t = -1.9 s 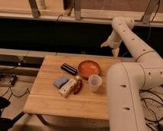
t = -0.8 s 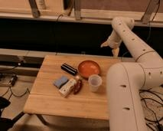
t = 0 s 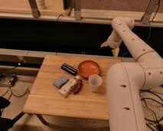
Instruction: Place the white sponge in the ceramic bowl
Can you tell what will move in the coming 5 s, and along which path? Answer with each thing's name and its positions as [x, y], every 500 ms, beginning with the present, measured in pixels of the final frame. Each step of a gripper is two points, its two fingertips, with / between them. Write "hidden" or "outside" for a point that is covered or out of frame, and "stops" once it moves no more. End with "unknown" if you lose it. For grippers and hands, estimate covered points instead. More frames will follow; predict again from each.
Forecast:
robot's right gripper: [103, 50]/[115, 60] [101, 52]/[114, 60] [99, 52]/[115, 55] [98, 53]/[113, 54] [86, 56]/[102, 57] [73, 60]/[88, 65] [71, 61]/[86, 66] [61, 69]/[77, 74] [61, 72]/[74, 79] [61, 72]/[74, 79] [55, 73]/[69, 79]

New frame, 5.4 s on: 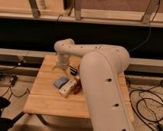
pale blue-white sponge: [61, 82] [61, 82] [61, 82] [61, 82] [61, 82] [61, 82] [61, 82] [60, 82] [59, 81] [63, 75] [77, 67]
robot's right gripper: [55, 73]/[69, 79] [55, 74]/[69, 81] [50, 77]/[64, 82] [49, 77]/[63, 81] [54, 73]/[68, 77] [57, 73]/[70, 78] [58, 75]/[71, 80] [60, 79]/[71, 84] [62, 79]/[66, 81] [67, 74]/[67, 74] [82, 67]/[83, 68]

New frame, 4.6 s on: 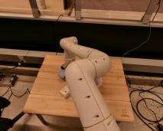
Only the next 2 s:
pale blue-white sponge: [64, 73] [80, 66] [81, 66] [81, 66] [82, 67]
robot's right gripper: [69, 72]/[70, 72] [86, 66]/[86, 67] [87, 65]/[88, 67] [85, 64]/[90, 69] [83, 62]/[92, 70]

